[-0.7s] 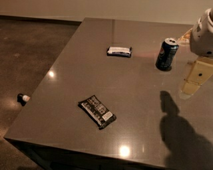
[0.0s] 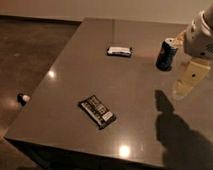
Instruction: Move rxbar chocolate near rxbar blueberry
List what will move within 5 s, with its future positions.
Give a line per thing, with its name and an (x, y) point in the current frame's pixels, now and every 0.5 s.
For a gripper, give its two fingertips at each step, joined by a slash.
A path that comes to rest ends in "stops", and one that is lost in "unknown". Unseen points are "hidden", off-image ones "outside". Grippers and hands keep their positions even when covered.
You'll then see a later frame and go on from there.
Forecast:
black chocolate rxbar: (97, 112) (97, 112) (97, 112) (97, 112) (97, 112) (97, 112) (98, 111) (100, 107) (103, 99) (111, 80) (118, 69)
robot gripper: (177, 98)/(172, 44) (148, 109)/(149, 56) (119, 120)/(126, 68) (98, 126)/(111, 86) (88, 127)/(102, 94) (90, 122)/(100, 102) (92, 118)/(99, 105) (95, 113)/(100, 103) (99, 105)/(104, 95) (107, 84)/(112, 76) (113, 72)/(118, 65)

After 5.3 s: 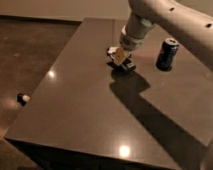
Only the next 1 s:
black chocolate rxbar: (122, 61) (127, 62) (131, 63)
robot gripper: (117, 65)/(122, 58) (120, 65)/(127, 55) (122, 65)/(132, 52)

